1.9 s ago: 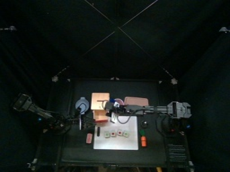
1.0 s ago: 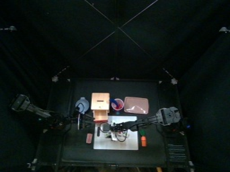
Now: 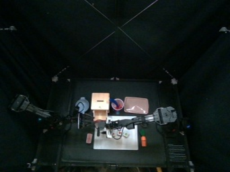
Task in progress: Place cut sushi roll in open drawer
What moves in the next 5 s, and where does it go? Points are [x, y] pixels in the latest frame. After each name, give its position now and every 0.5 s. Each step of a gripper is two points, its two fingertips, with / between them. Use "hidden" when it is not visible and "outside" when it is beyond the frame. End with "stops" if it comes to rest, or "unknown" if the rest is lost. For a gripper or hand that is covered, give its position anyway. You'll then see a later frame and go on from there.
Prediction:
green-centred sushi piece: [103, 131] hidden hidden hidden [101, 112] [101, 112] hidden hidden hidden [101, 112] [101, 112]
red-centred sushi piece: [113, 134] [113, 134] [113, 134] [113, 134] [113, 134] [112, 134] [97, 117] stops
robot's right gripper: [103, 136]/[102, 129] [96, 118]/[97, 111] [98, 119]/[99, 111] [109, 136]/[109, 128] [111, 139]/[111, 131] [111, 138]/[111, 131] [96, 119]/[96, 113] [96, 119]/[98, 111] [109, 133]/[109, 124] [118, 137]/[118, 129] [118, 137]/[119, 130]

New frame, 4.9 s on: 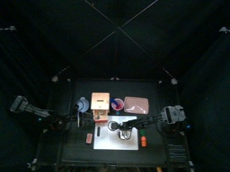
red-centred sushi piece: [120, 133] [114, 130] [102, 116] [103, 117] [103, 117] [103, 117] [103, 117] [103, 117] hidden hidden hidden
green-centred sushi piece: [126, 134] [126, 134] [126, 134] [126, 134] [126, 134] [126, 134] [125, 134] [125, 134] [115, 126] [101, 115] [100, 116]
robot's right gripper: [118, 137]/[119, 130] [115, 135]/[116, 128] [100, 118]/[101, 112] [100, 119]/[101, 111] [115, 131]/[116, 123] [124, 138]/[125, 130] [125, 139]/[127, 131] [123, 138]/[125, 130] [110, 127]/[112, 121] [98, 117]/[100, 111] [97, 117]/[100, 110]

